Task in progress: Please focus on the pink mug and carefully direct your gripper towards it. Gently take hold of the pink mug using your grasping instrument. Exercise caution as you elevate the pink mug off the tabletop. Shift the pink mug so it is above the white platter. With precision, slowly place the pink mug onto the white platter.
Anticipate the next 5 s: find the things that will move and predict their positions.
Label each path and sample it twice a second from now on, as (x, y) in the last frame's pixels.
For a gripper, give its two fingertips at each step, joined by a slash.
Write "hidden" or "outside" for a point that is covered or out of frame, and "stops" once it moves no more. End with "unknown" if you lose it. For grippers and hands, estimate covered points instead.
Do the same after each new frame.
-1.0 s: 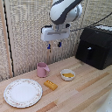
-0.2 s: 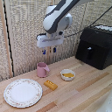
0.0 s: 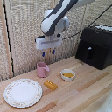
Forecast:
pink mug: (42, 70) (42, 70) (42, 70) (42, 68) (42, 66) (41, 58) (36, 51) (26, 55) (20, 65) (20, 77) (24, 87)
gripper: (53, 54)/(45, 55) (52, 60)/(44, 62) (51, 66)/(43, 68) (49, 68)/(45, 69) (47, 66)/(46, 67) (46, 57)/(46, 57) (40, 50)/(40, 50) (31, 54)/(30, 54) (25, 62)/(25, 63) (25, 73)/(24, 73) (29, 84)/(28, 84)

